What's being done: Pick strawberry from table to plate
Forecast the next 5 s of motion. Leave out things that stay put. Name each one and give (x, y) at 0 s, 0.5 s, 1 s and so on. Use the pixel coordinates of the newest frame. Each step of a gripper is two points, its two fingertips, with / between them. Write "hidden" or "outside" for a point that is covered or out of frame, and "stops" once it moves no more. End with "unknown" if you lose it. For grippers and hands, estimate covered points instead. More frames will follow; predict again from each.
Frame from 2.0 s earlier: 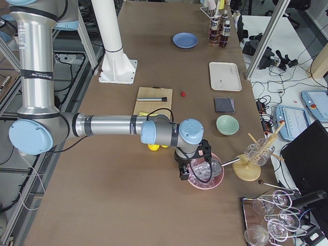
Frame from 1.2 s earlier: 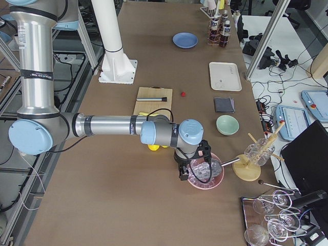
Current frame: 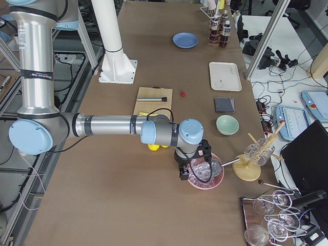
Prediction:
robot's left gripper: outside/(177, 0) outside outside outside outside/(192, 1) (191, 11)/(190, 14) (188, 24)/(188, 27) (187, 33)/(186, 36) (186, 36)/(186, 38) (187, 35)/(187, 35) (189, 36)/(189, 36)
robot's right gripper: (178, 158)/(182, 176) (178, 158)/(181, 176) (177, 158)/(181, 176) (183, 150)/(187, 168) (187, 134)/(192, 151) (189, 130)/(193, 146) (192, 121)/(195, 135) (191, 116)/(193, 129) stops

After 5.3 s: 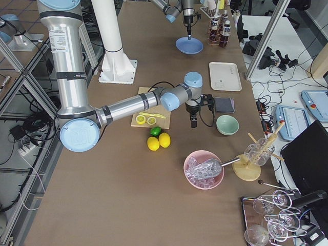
red strawberry: hidden hidden hidden hidden hidden (183, 94) (183, 94) (183, 94) (183, 94) (183, 92) (184, 86)
blue plate: (189, 46) (187, 55) (185, 65) (184, 69) stops
robot's left gripper: (188, 40)/(188, 41) (186, 54)/(186, 54) (183, 61)/(183, 61) (183, 63)/(183, 63) (185, 56)/(186, 57) (188, 46)/(188, 48) stops
robot's right gripper: (191, 115)/(193, 127) (192, 114)/(194, 127) (193, 114)/(195, 126) (194, 112)/(196, 124) (193, 103)/(194, 114) (186, 91)/(185, 101) (183, 91)/(183, 100) (182, 91)/(181, 98) (182, 92)/(182, 98) (182, 92)/(182, 97) (185, 85)/(184, 88)

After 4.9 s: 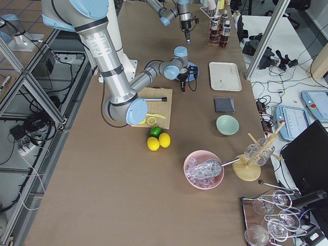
red strawberry: (184, 89) (186, 78) (185, 72) (183, 69) (183, 71) (183, 72) (183, 72) (183, 72) hidden hidden hidden
robot's left gripper: (187, 44)/(187, 46) (187, 41)/(187, 43) (191, 21)/(190, 25) (194, 2)/(193, 7) outside/(192, 2) outside/(191, 2) outside/(192, 2) outside outside stops
robot's right gripper: (184, 88)/(184, 91) (186, 76)/(185, 80) (184, 70)/(183, 73) (183, 69)/(182, 72) (183, 71)/(182, 74) (183, 72)/(182, 75) (187, 68)/(186, 74) (195, 66)/(194, 74) (203, 77)/(203, 87) (212, 103)/(215, 115) (203, 141)/(210, 157)

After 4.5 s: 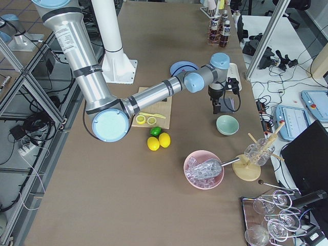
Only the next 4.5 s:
robot's right gripper: (212, 101)/(215, 113) (204, 139)/(211, 155) (192, 158)/(197, 176) (190, 161)/(194, 179) stops

